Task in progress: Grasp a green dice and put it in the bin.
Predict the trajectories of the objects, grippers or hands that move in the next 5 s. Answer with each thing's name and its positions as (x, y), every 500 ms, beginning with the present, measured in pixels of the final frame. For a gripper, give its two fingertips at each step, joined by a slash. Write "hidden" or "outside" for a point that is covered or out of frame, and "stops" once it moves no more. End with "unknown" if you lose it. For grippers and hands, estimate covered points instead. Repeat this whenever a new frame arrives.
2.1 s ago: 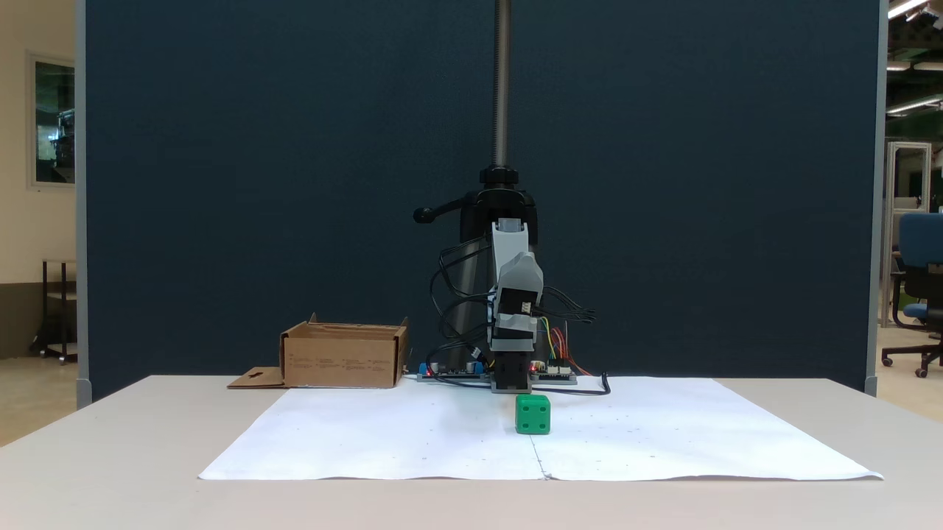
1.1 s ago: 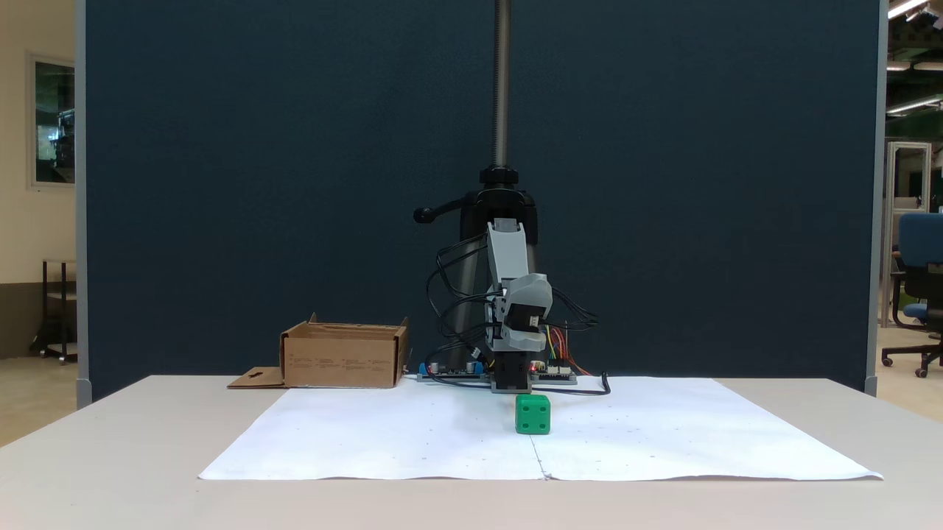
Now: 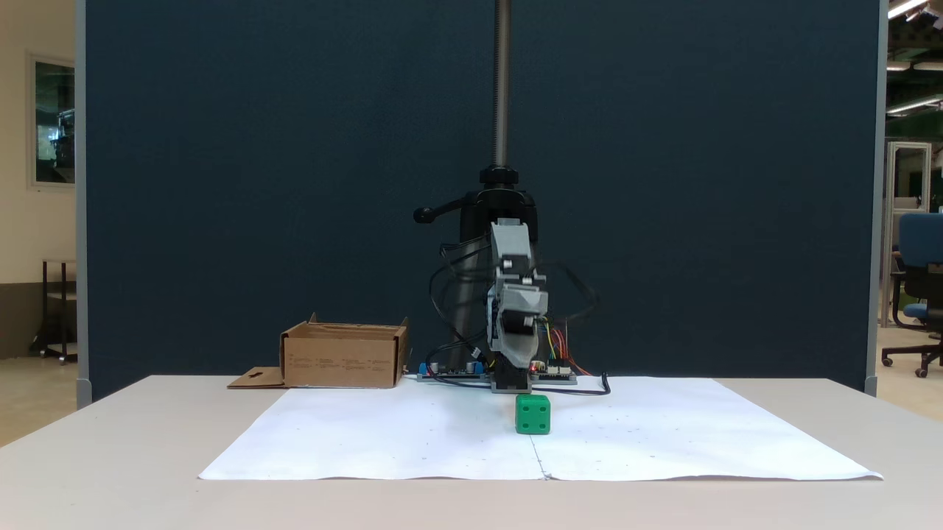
green dice: (533, 414) (533, 414) (533, 414) (533, 414) (533, 414) (533, 414) (533, 414) (533, 414) (533, 414) (523, 405) (510, 393)
gripper: (536, 297)/(531, 339) (534, 302)/(529, 333) (528, 348)/(525, 356) (527, 371)/(528, 373) (540, 395)/(539, 390) (539, 407)/(539, 400) (539, 430)/(539, 417) (537, 442)/(538, 427) (535, 446)/(538, 430) stops

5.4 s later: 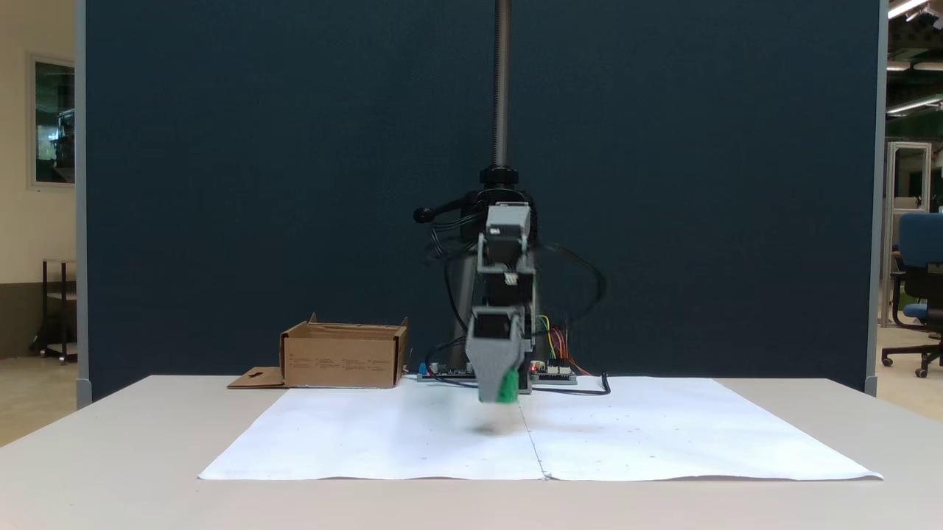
green dice: (500, 384) (390, 333) (329, 293) (329, 306) (333, 317) hidden hidden hidden hidden hidden hidden
gripper: (495, 413)/(503, 410) (360, 329)/(378, 343) (295, 280)/(310, 297) (301, 297)/(315, 310) (311, 311)/(325, 323) (302, 301)/(327, 321) (271, 238)/(293, 268) (362, 165)/(380, 215) (520, 200)/(525, 250) (520, 298)/(523, 341) (523, 334)/(524, 375)

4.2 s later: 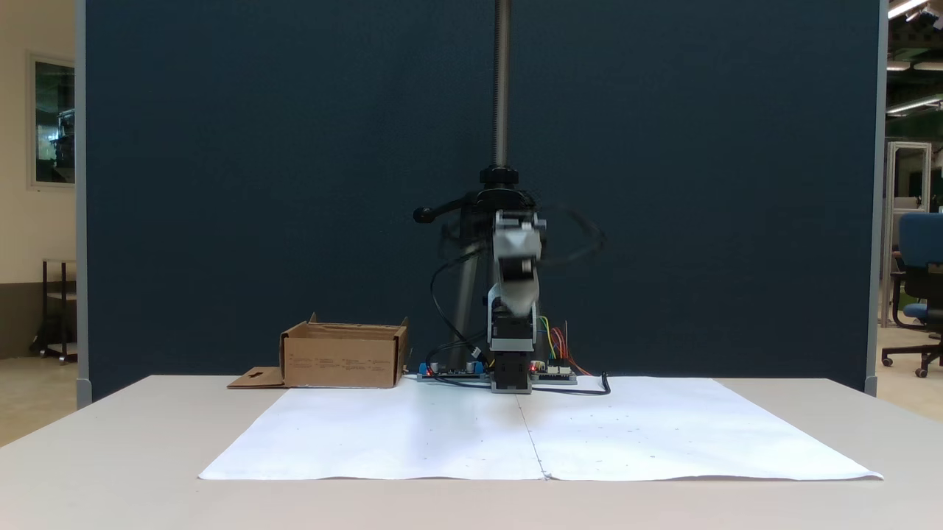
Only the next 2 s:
gripper: (520, 237)/(525, 284) (525, 320)/(525, 361) (523, 320)/(524, 364) (522, 275)/(524, 323) (520, 246)/(522, 293)

